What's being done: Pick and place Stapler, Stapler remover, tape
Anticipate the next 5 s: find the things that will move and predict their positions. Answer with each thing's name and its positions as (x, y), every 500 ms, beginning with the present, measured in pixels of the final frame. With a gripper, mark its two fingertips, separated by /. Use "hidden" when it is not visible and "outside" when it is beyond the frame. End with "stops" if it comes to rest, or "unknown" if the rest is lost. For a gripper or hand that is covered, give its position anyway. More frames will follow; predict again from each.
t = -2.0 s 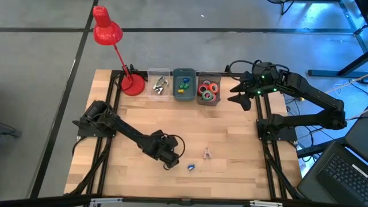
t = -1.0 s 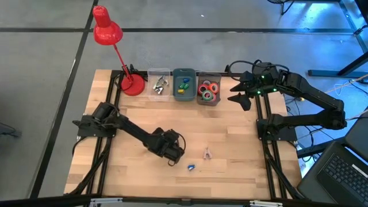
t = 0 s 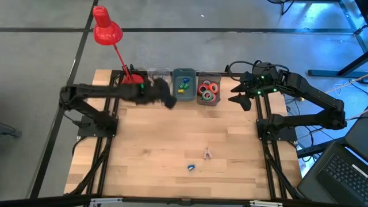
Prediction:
robot's left gripper: (167, 92)/(168, 93) (160, 86)/(161, 86) (160, 87)/(164, 88) (164, 88)/(170, 91) (187, 118)/(190, 124) (196, 154)/(197, 162) (193, 162)/(195, 171) (188, 163)/(190, 172) (189, 162)/(191, 171) (191, 164)/(192, 166) (191, 138)/(192, 140)

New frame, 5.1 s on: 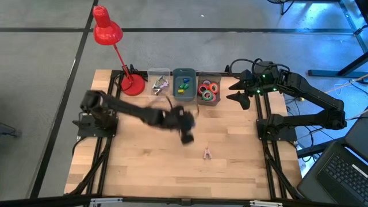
purple staple remover: (164, 85) (164, 85) (163, 85) (160, 87) (156, 92) (156, 94) (159, 92) (162, 92) (163, 92) (166, 91) (168, 90)
robot's left gripper: (193, 125)/(194, 127) (183, 76)/(184, 78) (180, 80)/(181, 81) (182, 84)/(184, 87) (181, 74)/(184, 81) (135, 69)/(140, 77) (130, 85)/(130, 85) (145, 89)/(145, 89) (135, 93)/(135, 93) (147, 96)/(147, 96) (147, 99)/(148, 99)

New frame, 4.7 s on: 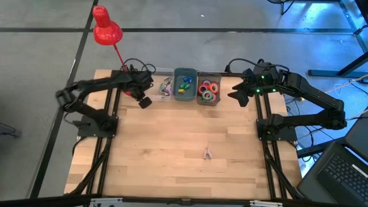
robot's left gripper: (141, 98)/(141, 98) (156, 100)/(156, 100) (162, 102)/(162, 102) (162, 102)/(162, 103) (161, 95)/(162, 99) (161, 93)/(162, 98) stops
robot's right gripper: (228, 95)/(232, 88) (223, 113)/(224, 106) (214, 133)/(215, 124) (210, 147)/(211, 137) (206, 154)/(212, 147) (197, 146)/(206, 145) (198, 148)/(207, 147) (207, 154)/(214, 153) (208, 154)/(215, 153) (206, 154)/(213, 153) (206, 156)/(211, 154)

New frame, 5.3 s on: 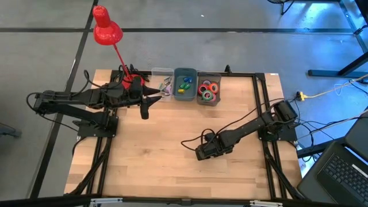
pink staple remover: hidden hidden hidden (188, 109) (185, 106) (182, 108) (180, 109) stops
robot's left gripper: (161, 91)/(162, 96) (161, 91)/(162, 96) (163, 101)/(163, 106) (176, 119)/(172, 123) (178, 117)/(173, 121) (178, 115)/(172, 118) (180, 115)/(175, 117) (179, 112)/(173, 115) (178, 112)/(173, 114) (176, 113)/(176, 113) (177, 113)/(177, 113)
robot's right gripper: (206, 155)/(212, 154) (207, 155)/(208, 154) (200, 131)/(201, 131) (191, 107)/(191, 106) (187, 107)/(188, 106) (185, 107)/(186, 106) (184, 107)/(184, 106) (183, 109)/(184, 107) (182, 106)/(183, 105) (181, 106)/(181, 105) (179, 108)/(182, 104)

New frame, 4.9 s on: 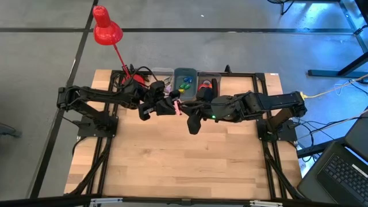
pink staple remover: (177, 108) (179, 108) (183, 93) (164, 84) (159, 88) (159, 90) stops
robot's left gripper: (176, 113)/(176, 113) (177, 113)/(177, 113) (183, 96)/(183, 96) (157, 86)/(157, 86) (154, 89)/(154, 89) (156, 86)/(157, 89) (159, 84)/(159, 89) (127, 102)/(125, 105) (139, 106)/(139, 108) (145, 111)/(145, 111) (145, 111)/(145, 111)
robot's right gripper: (180, 107)/(181, 105) (192, 116)/(197, 108) (218, 113)/(227, 107) (218, 112)/(227, 107) (217, 108)/(226, 104) (217, 109)/(226, 104) (216, 104)/(225, 98) (214, 102)/(223, 94) (213, 98)/(222, 92) (213, 100)/(222, 93) (221, 111)/(224, 108)

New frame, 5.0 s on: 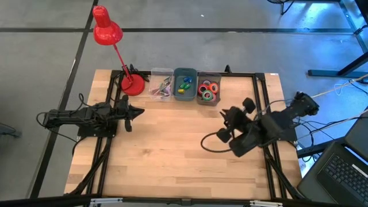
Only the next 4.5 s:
robot's right gripper: (221, 111)/(224, 108) (201, 124)/(201, 124) (218, 118)/(218, 118) (226, 122)/(226, 122) (232, 120)/(231, 118) stops

